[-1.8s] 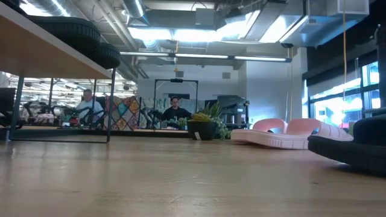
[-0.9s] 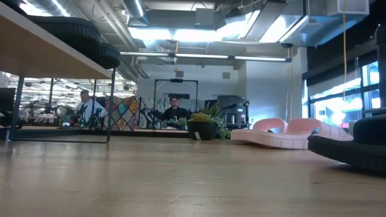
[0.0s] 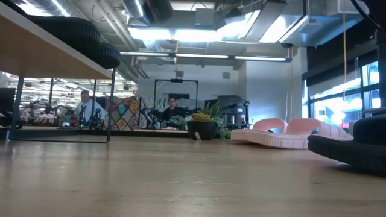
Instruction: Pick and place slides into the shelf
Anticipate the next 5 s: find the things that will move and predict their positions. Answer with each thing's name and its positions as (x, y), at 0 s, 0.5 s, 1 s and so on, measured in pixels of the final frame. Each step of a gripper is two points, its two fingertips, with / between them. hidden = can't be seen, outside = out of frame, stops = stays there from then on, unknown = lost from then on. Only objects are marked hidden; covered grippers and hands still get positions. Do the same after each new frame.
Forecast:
left gripper: outside outside (61, 4)/(55, 0) (64, 8)/(59, 2) (60, 1)/(55, 0) (63, 3)/(59, 0) outside (167, 21)/(158, 1) (173, 36)/(163, 16) (172, 36)/(161, 18) (170, 35)/(160, 17)

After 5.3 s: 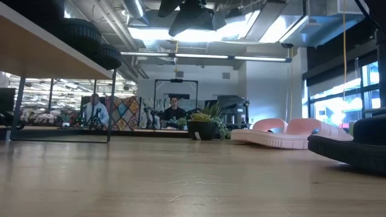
black slide sandal: (358, 146) (358, 146) (358, 146) (358, 146) (358, 146) (358, 146) (358, 146) (358, 146) (358, 146) (358, 138) (357, 132)
left gripper: (169, 35)/(159, 16) (170, 35)/(159, 16) (170, 35)/(159, 16) (177, 24)/(166, 4) outside outside outside outside outside outside outside

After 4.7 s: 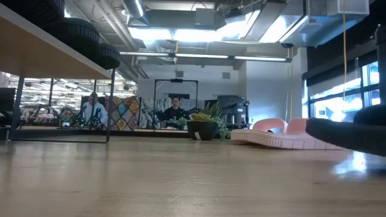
black slide sandal: (357, 132) (357, 133) (356, 133) (356, 134) (355, 133) (347, 141) (325, 140) (297, 130) (267, 124) (231, 131) (195, 138)
left gripper: outside outside outside outside outside outside outside outside (349, 83)/(365, 88) (320, 105)/(334, 108) (292, 126)/(304, 128)

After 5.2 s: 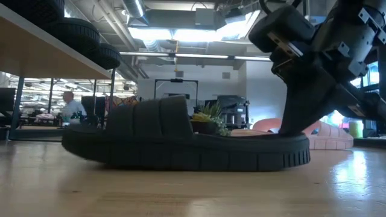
black slide sandal: (181, 140) (177, 140) (177, 140) (171, 140) (166, 141) (162, 141) (159, 46) hidden hidden hidden hidden
left gripper: (280, 135)/(292, 136) (273, 129)/(286, 134) (261, 118)/(296, 139) (252, 127)/(288, 153) (247, 135)/(282, 162) (261, 136)/(282, 152) (282, 43)/(299, 65) outside outside outside outside

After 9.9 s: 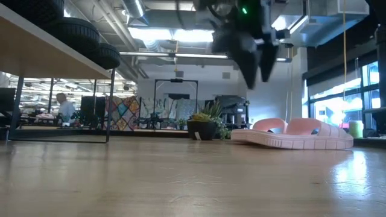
pink slide sandal: (304, 136) (304, 136) (304, 136) (305, 136) (302, 136) (302, 135) (292, 121) (265, 41) (193, 6) hidden hidden
right gripper: (251, 89)/(265, 82) (287, 106)/(302, 100) (302, 124)/(320, 119) (306, 132)/(324, 127) (303, 131)/(322, 127) (310, 131)/(315, 127) (309, 114)/(314, 111) outside outside outside outside

